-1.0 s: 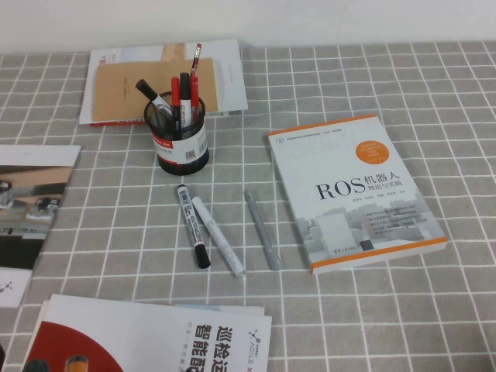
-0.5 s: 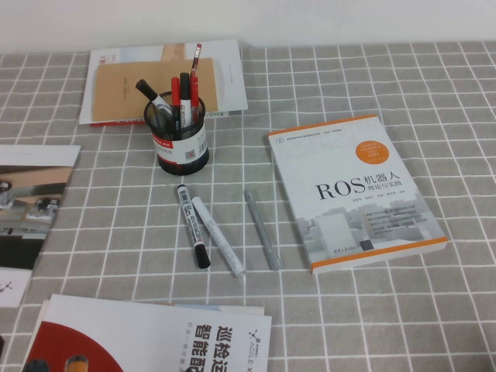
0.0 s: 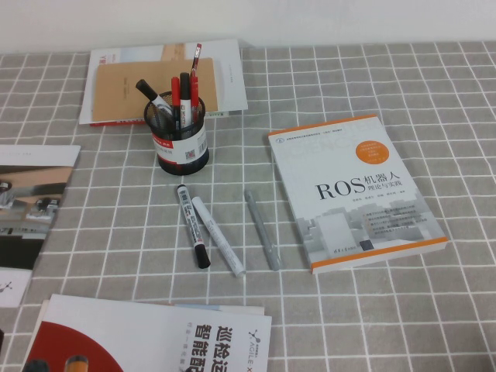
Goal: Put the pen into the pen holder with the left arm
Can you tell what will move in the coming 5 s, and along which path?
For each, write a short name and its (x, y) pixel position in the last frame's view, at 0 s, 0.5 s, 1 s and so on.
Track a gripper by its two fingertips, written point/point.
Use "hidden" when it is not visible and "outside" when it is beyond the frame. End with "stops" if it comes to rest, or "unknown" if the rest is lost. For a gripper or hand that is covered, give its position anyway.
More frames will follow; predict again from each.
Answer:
white marker with black cap: (193, 226) (193, 226) (193, 226) (193, 226) (193, 226) (193, 226) (193, 226) (190, 227) (183, 229) (183, 229) (215, 194)
robot's left gripper: outside outside (15, 301)/(15, 301) (89, 262)/(89, 262) (192, 234)/(192, 234) (190, 234)/(202, 235) (179, 231)/(207, 230) (179, 235)/(203, 234) (177, 236)/(190, 236) (170, 244)/(177, 246) (207, 209)/(214, 212)

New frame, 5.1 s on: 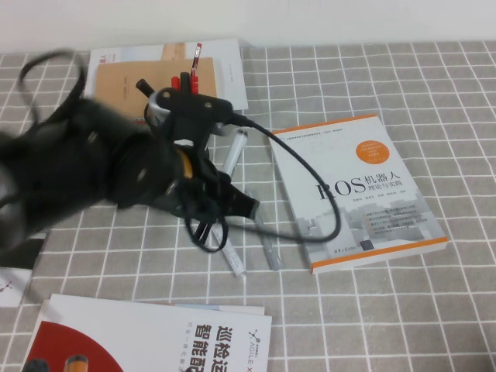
white marker with black cap: (221, 187) (168, 48) (147, 59) (150, 75) (162, 103) (178, 133) stops
robot's left gripper: (213, 198)/(221, 201) (168, 74)/(176, 75) (151, 76)/(158, 76) (155, 88)/(161, 88) (144, 91)/(169, 91) (142, 40)/(144, 40) (53, 168)/(53, 168) (63, 262)/(63, 262) outside outside outside

